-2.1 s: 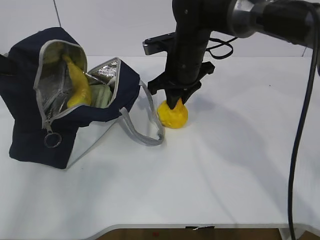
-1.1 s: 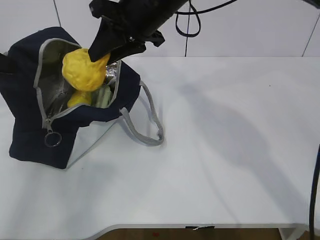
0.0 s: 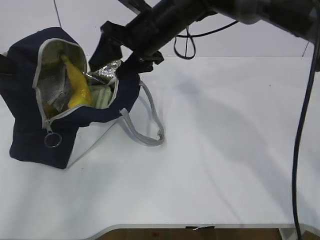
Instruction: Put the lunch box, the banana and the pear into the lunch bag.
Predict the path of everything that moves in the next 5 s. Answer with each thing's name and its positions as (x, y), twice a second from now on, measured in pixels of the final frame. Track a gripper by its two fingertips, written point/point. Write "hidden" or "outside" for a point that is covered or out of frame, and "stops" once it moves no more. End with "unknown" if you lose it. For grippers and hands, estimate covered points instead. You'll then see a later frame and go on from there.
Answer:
yellow pear: (54, 114) (54, 115) (54, 115) (53, 115) (53, 115) (53, 115) (87, 111) hidden hidden hidden hidden
navy and white lunch bag: (67, 97) (67, 97) (67, 98) (67, 98) (66, 98) (68, 98) (97, 90) (152, 89) (176, 93) (180, 96) (190, 96)
yellow banana: (78, 84) (78, 84) (78, 84) (78, 84) (78, 85) (78, 84) (98, 83) (147, 83) (170, 86) hidden hidden
robot's left gripper: (11, 70)/(12, 69) (11, 70)/(12, 69) (10, 70)/(10, 70) (9, 71)/(9, 71) (9, 72)/(9, 71) (9, 73)/(10, 72) (45, 62)/(45, 61) (120, 60)/(121, 59) (136, 76)/(137, 76) (134, 77)/(143, 68) (146, 58)/(155, 44)
robot's right gripper: (98, 66)/(121, 74) (128, 69)/(150, 72) (128, 88)/(149, 91) (124, 92)/(146, 98) (119, 102)/(140, 109) (130, 107)/(130, 107) (150, 71)/(150, 71) (200, 48)/(200, 48) (209, 49)/(209, 48) (191, 57)/(212, 51) (192, 44)/(215, 39)

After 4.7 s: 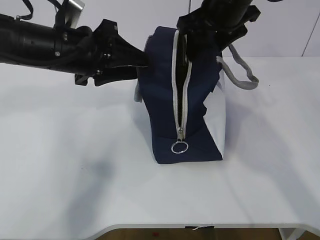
navy and white lunch bag: (182, 96) (195, 97) (201, 97) stops
robot's left gripper: (139, 72)/(149, 60) (147, 60)/(156, 47) (130, 75)/(136, 64) (68, 88)/(78, 84) (50, 88)/(62, 87) stops
robot's right gripper: (190, 57)/(212, 51) (194, 33)/(218, 28) outside (246, 26)/(270, 24) (239, 88)/(259, 82) (226, 142)/(244, 130) (223, 157)/(240, 146) (209, 166)/(220, 158) (203, 163)/(216, 156) (188, 165)/(203, 154) (183, 158)/(198, 148)

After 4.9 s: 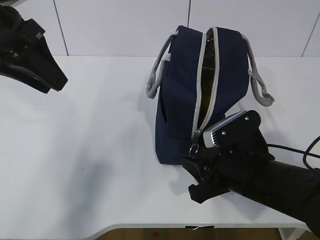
navy and white lunch bag: (199, 97) (199, 97) (199, 97) (199, 97) (199, 97) (197, 96) (198, 94) (193, 93) (187, 92) stops
robot's left gripper: (52, 87)/(64, 85) (52, 87)/(64, 85) (52, 87)/(64, 85) (52, 87)/(64, 85) (53, 87)/(63, 85) (53, 87)/(63, 85) (53, 87)/(63, 85) (57, 92)/(67, 91) (85, 95)/(95, 99) (107, 77)/(117, 84) (132, 81)/(141, 90)
robot's right gripper: (184, 163)/(199, 152) (181, 158)/(196, 147) (184, 155)/(193, 148) (186, 157)/(192, 152) (192, 155)/(193, 155) (198, 147)/(198, 147) (203, 125)/(204, 125) (190, 80)/(190, 80) (187, 56)/(187, 56) (186, 56)/(186, 56) (185, 50)/(185, 50)

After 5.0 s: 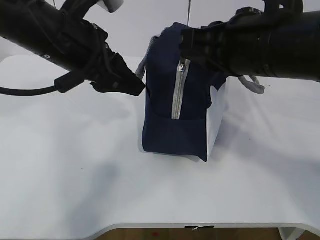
navy and white lunch bag: (185, 91) (185, 90) (184, 90) (184, 91) (184, 90) (183, 91) (180, 93) (174, 97) (170, 101) (169, 103) (165, 105)
robot's left gripper: (135, 80)/(143, 89) (154, 86)/(164, 94) (157, 83)/(173, 94) (145, 91)/(162, 105) (149, 92)/(165, 104) (158, 93)/(161, 95) (152, 98)/(152, 99) (139, 105)/(139, 105) (132, 110)/(132, 110) (127, 113)/(127, 113) (122, 117)/(122, 117)
robot's right gripper: (185, 50)/(185, 50) (185, 49)/(185, 49) (185, 46)/(185, 46) (184, 47)/(185, 47) (184, 47)/(185, 47) (184, 47)/(185, 47) (185, 43)/(185, 43) (184, 45)/(185, 45) (196, 33)/(196, 33) (210, 20)/(210, 20) (204, 23)/(204, 23)

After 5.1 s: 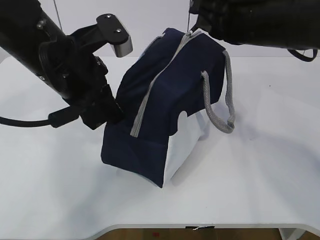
navy and white lunch bag: (164, 105) (164, 105) (164, 106) (163, 107) (163, 105) (164, 101) (164, 101) (160, 106) (156, 110) stops
robot's left gripper: (121, 118)/(121, 118) (119, 119)/(119, 119) (119, 119)/(119, 119) (118, 120)/(118, 120) (126, 104)/(126, 104) (127, 103)/(127, 103) (125, 104)/(125, 104) (121, 104)/(130, 114) (83, 87)/(96, 100) (69, 69)/(86, 79) (77, 42)/(97, 51)
robot's right gripper: (202, 22)/(202, 22) (203, 17)/(203, 17) (212, 22)/(213, 22) (207, 23)/(207, 23) (208, 24)/(209, 24) (207, 28)/(207, 28) (204, 31)/(204, 31) (202, 31)/(202, 31) (199, 28)/(199, 28) (199, 33)/(199, 33) (199, 31)/(199, 31)

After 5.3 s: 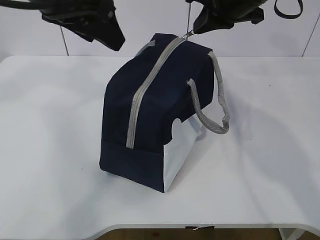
navy and white lunch bag: (156, 110) (157, 112) (158, 114) (156, 112) (152, 110) (148, 108) (146, 109) (146, 110) (144, 110) (142, 110) (141, 110)
robot's left gripper: (99, 35)/(122, 43) (120, 55)/(140, 63) (127, 75)/(147, 81) (126, 81)/(146, 87) (133, 83)/(133, 84) (125, 73)/(125, 73) (124, 72)/(124, 72) (124, 72)/(124, 73) (125, 74)/(125, 74) (124, 74)/(124, 74) (100, 65)/(120, 74)
robot's right gripper: (198, 29)/(198, 29) (198, 28)/(198, 28) (198, 28)/(199, 28) (199, 27)/(199, 27) (199, 27)/(199, 27) (196, 36)/(196, 36) (203, 57)/(203, 57) (196, 70)/(196, 70) (190, 72)/(196, 74) (188, 52)/(208, 56) (201, 32)/(222, 33)

